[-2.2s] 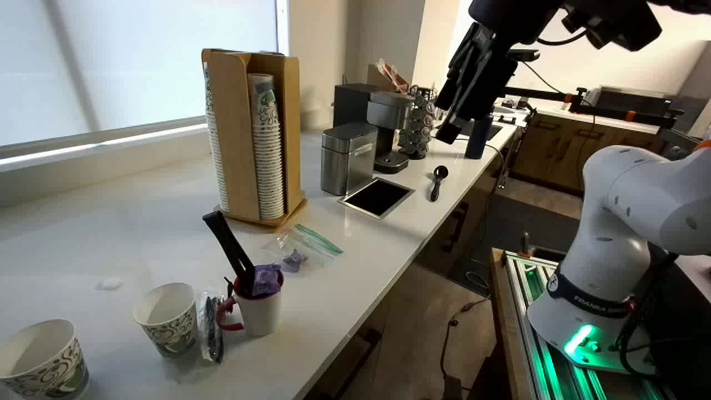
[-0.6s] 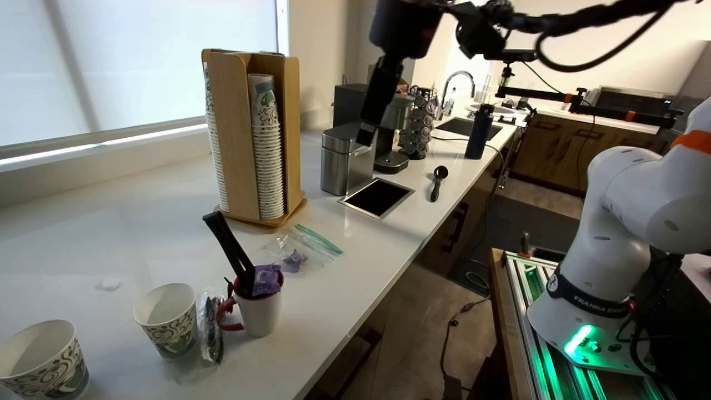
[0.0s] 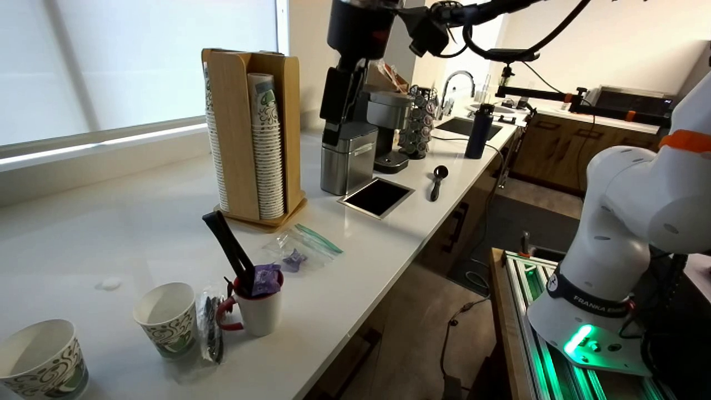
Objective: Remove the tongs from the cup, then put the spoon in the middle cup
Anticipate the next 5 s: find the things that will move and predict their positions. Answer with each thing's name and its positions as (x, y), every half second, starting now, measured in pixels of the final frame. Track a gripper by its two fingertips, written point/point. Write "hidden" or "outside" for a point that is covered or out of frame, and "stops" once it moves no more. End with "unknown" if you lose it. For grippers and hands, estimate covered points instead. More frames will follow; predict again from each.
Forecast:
gripper: (345, 119)/(331, 142) (299, 128)/(293, 156) (236, 159)/(226, 189) (228, 160)/(214, 191) (235, 196)/(214, 232) (232, 193)/(209, 228) (225, 206)/(209, 239) (227, 208)/(209, 240) (241, 227)/(222, 257) (240, 239)/(228, 259) (233, 248)/(227, 259)

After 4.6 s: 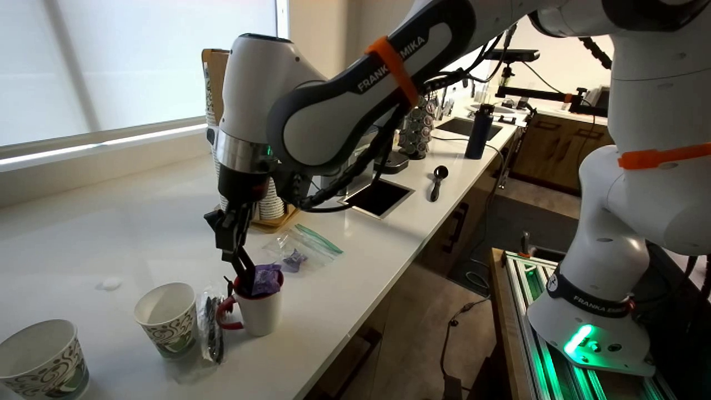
black tongs: (237, 259) (235, 257) (227, 238) (216, 217) (240, 208) (268, 202) (304, 204) (306, 206) (298, 239) stops
gripper: (239, 242)/(229, 259) (231, 248)/(226, 258) (224, 225)/(219, 235) (214, 203)/(208, 213) (217, 186)/(211, 195) (265, 187)/(257, 195) (303, 193)/(296, 201) (304, 192)/(297, 200) (299, 179)/(279, 200) (277, 181)/(255, 212) (252, 196)/(236, 233)

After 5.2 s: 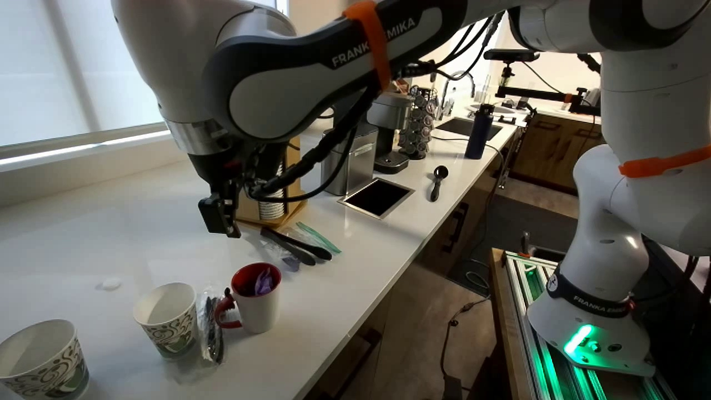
black plastic spoon: (244, 303) (244, 303) (244, 303) hidden hidden hidden hidden (240, 268) (236, 223) (191, 219) (171, 237)
gripper: (252, 196)/(236, 232) (237, 206)/(225, 247) (236, 235)/(234, 281) (245, 248)/(248, 294) (243, 250)/(243, 297) (246, 263)/(245, 285) (248, 270)/(248, 272) (240, 245)/(240, 248) (244, 200)/(243, 203) (202, 194)/(201, 196) (191, 210)/(190, 212)

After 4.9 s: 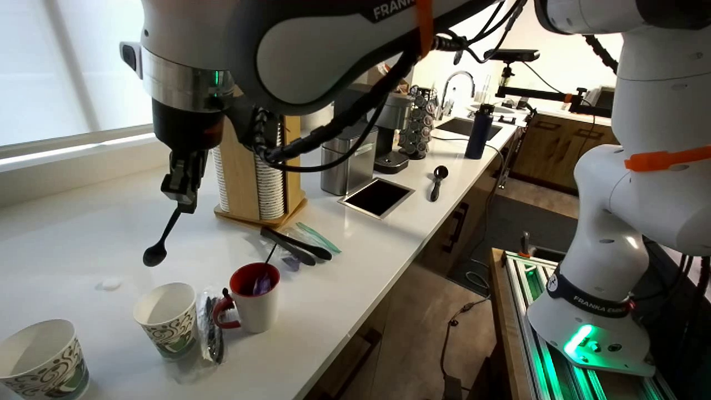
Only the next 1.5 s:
black plastic spoon: (168, 232) (182, 249) (172, 261) (181, 298)
gripper: (188, 206)/(187, 208) (200, 221)/(199, 223) (185, 229)/(184, 231) (181, 240)/(180, 246)

